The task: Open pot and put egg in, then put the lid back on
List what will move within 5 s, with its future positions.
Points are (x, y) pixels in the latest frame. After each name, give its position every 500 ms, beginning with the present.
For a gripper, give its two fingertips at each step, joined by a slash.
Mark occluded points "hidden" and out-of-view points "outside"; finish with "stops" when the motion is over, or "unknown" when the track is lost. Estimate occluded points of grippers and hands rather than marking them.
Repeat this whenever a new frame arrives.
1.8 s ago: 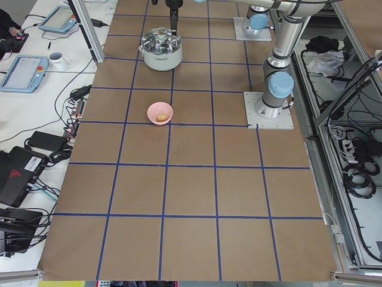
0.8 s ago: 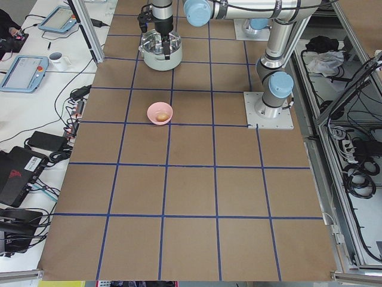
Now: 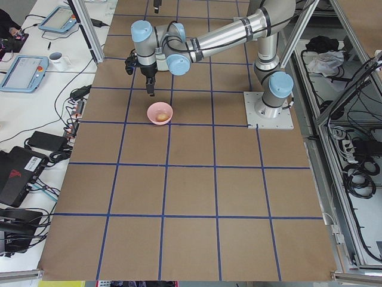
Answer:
brown egg: (162, 118) (162, 118) (162, 118) (162, 118) (162, 117) (162, 117) (162, 117) (162, 116) (162, 116) (162, 106) (162, 86)
glass pot lid: hidden hidden hidden (161, 41) (161, 41) (161, 41) (161, 41) (161, 39) (162, 34) (163, 31) hidden
left gripper: (156, 13)/(157, 10) (156, 22)/(157, 18) (156, 31)/(157, 27) (156, 38)/(156, 34) (156, 38)/(157, 34) (157, 39)/(157, 34) (158, 39)/(158, 35) (159, 37)/(159, 34) (160, 31)/(160, 29) (161, 28)/(161, 26) outside
right gripper: (152, 96)/(152, 92) (153, 105)/(153, 101) (155, 114)/(155, 109) (156, 121)/(157, 115) (157, 121)/(158, 116) (159, 121)/(159, 116) (159, 121)/(159, 116) (159, 121)/(159, 116) (159, 120)/(159, 116) (160, 110)/(160, 105) (160, 89)/(160, 86)

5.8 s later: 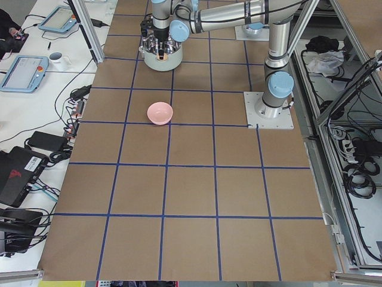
brown egg: (161, 57) (162, 44) hidden hidden hidden hidden hidden hidden hidden hidden hidden
glass pot lid: hidden hidden hidden hidden hidden hidden hidden hidden (167, 11) (165, 21) (164, 31)
left gripper: outside outside outside outside outside outside outside outside (166, 8)/(166, 5) (165, 18)/(165, 16) (163, 28)/(163, 26)
right gripper: (161, 59)/(161, 56) (162, 46)/(162, 43) (162, 45)/(162, 42) (162, 48)/(162, 45) (162, 51)/(162, 47) (162, 52)/(162, 47) (166, 48)/(166, 43) (175, 40)/(175, 35) (184, 32)/(184, 27) (185, 35)/(185, 31) (185, 39)/(185, 34)

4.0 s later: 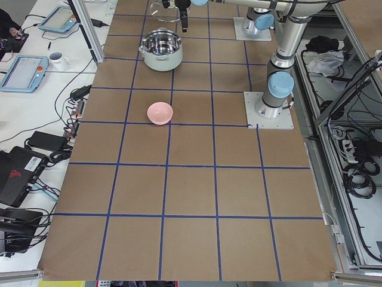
glass pot lid: (167, 11) (165, 21) (164, 31) (164, 36) (163, 39) stops
left gripper: (166, 8)/(166, 5) (165, 18)/(165, 16) (163, 28)/(163, 26) (162, 33)/(162, 31) (162, 36)/(162, 34) (161, 37)/(161, 34) (161, 37)/(161, 34) (160, 38)/(160, 35) (159, 38)/(159, 34) (159, 39)/(159, 34) (160, 34)/(160, 29)
right gripper: (184, 32)/(184, 27) (185, 35)/(185, 31) (185, 39)/(185, 34) (185, 40)/(185, 35) (185, 41)/(185, 36) (186, 42)/(186, 37) (187, 43)/(187, 38) (186, 43)/(186, 38) (183, 42)/(183, 37) stops

